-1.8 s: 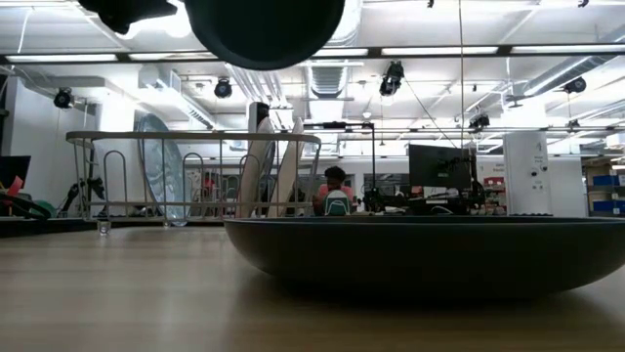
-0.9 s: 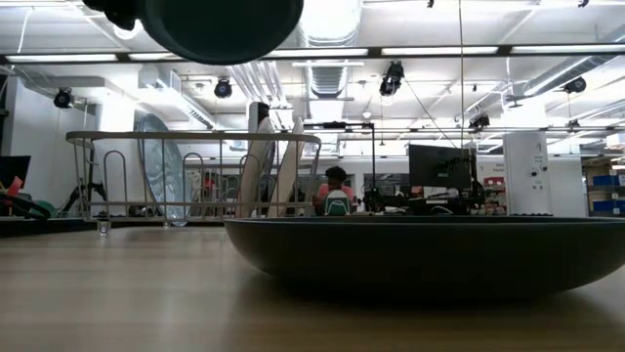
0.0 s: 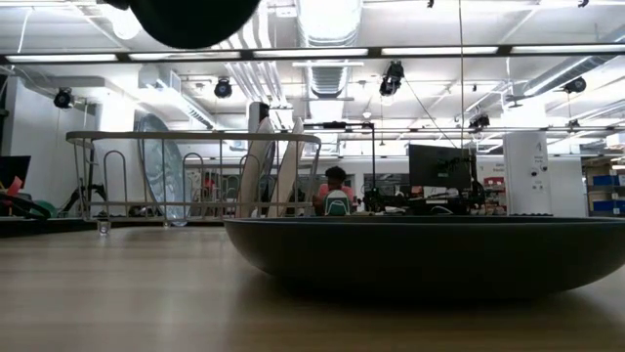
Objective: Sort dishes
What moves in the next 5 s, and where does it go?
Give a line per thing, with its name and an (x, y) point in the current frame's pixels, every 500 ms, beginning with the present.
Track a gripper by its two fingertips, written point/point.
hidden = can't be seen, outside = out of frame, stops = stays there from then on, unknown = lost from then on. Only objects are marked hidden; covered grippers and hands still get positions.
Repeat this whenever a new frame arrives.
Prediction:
dark green plate: (193, 0) (187, 0) (192, 0) (243, 0) hidden hidden hidden hidden hidden hidden hidden

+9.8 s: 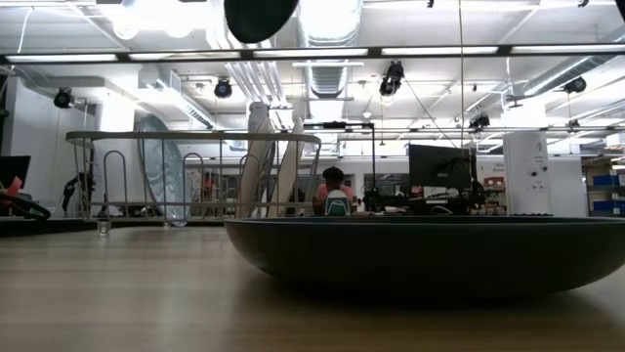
dark green plate: (264, 0) (250, 26) (237, 51) (230, 59) (232, 98) (237, 114) (237, 120) (234, 125) (235, 71) (266, 24) (289, 30)
robot's right gripper: outside (262, 40)/(264, 41) (256, 60)/(257, 61) (250, 57)/(252, 57) (251, 102)/(252, 102) (255, 120)/(257, 120) (258, 124)/(259, 124) (253, 126)/(255, 126) (237, 87)/(239, 87) (282, 11)/(283, 12) (304, 33)/(305, 34)

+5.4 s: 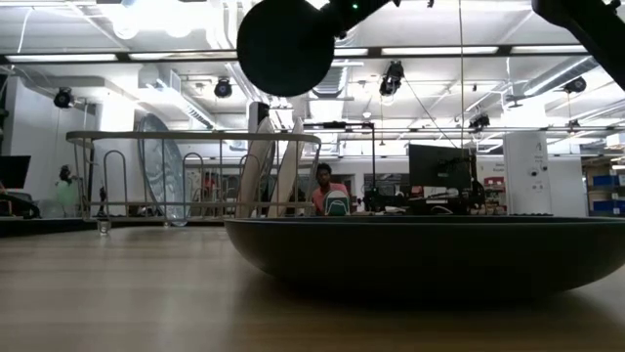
dark green plate: (285, 46) (281, 44) (279, 42) (237, 37) (216, 61) (210, 89) (206, 116) (203, 138) (202, 139) (199, 140) (204, 142)
robot's left gripper: outside (246, 7)/(259, 5) (265, 27)/(267, 27) (220, 25)/(222, 26) (195, 44)/(197, 45) (182, 82)/(185, 82) (179, 105)/(181, 106) (188, 124)/(191, 125) (182, 134)/(193, 137) (179, 126)/(199, 132) (188, 113)/(206, 123)
robot's right gripper: (300, 47)/(301, 47) (291, 38)/(291, 38) (291, 37)/(290, 36) (314, 59)/(318, 59) (331, 69)/(336, 71) (332, 71)/(337, 74) (329, 75)/(334, 78) (328, 84)/(333, 87) (329, 89)/(334, 91) stops

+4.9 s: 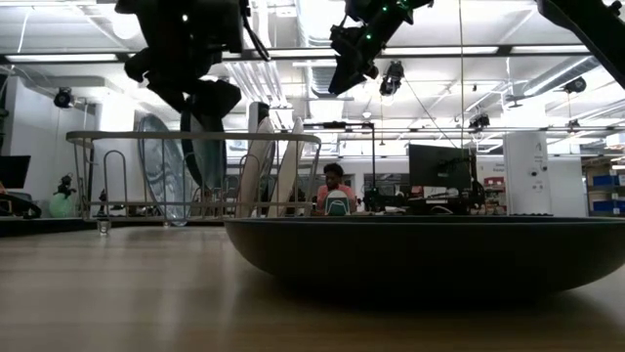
dark green plate: (203, 142) (210, 144) (219, 145) (216, 148) (212, 149) (211, 147) (211, 145) (212, 145) (212, 146) (207, 145) (202, 145)
robot's left gripper: (187, 114)/(206, 124) (200, 110)/(216, 120) (217, 111)/(232, 121) (208, 122)/(224, 131) (200, 125)/(216, 133) (196, 121)/(220, 131) (191, 117)/(216, 128) (193, 100)/(217, 110) (201, 83)/(223, 94) (192, 114)/(213, 124) (176, 130)/(196, 136)
robot's right gripper: (329, 92)/(334, 94) (329, 92)/(334, 95) (329, 93)/(335, 96) (330, 94)/(335, 97) (331, 96)/(337, 99) (331, 96)/(337, 99) (332, 97)/(337, 99) (332, 97)/(337, 100) (332, 98)/(337, 100) (335, 109)/(340, 112) (335, 109)/(340, 112)

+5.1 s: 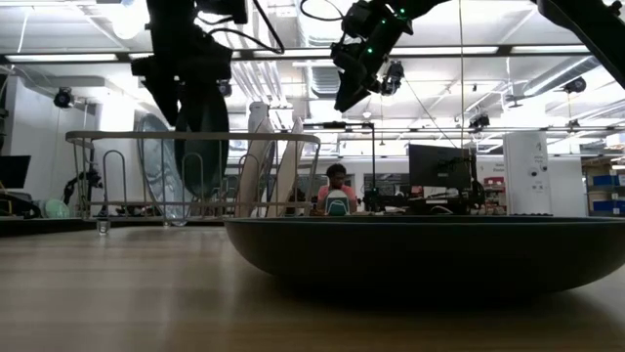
dark green plate: (201, 145) (196, 140) (196, 141) (200, 141) (226, 167) (226, 167) (226, 172) (226, 176) stops
robot's left gripper: (176, 126)/(195, 132) (177, 100)/(195, 107) (187, 102)/(207, 112) (192, 90)/(212, 99) (204, 79)/(214, 83) (213, 100)/(214, 101) (244, 115)/(244, 115) (249, 128)/(249, 128) (216, 125)/(216, 125) (228, 123)/(229, 124) (224, 143)/(234, 149)

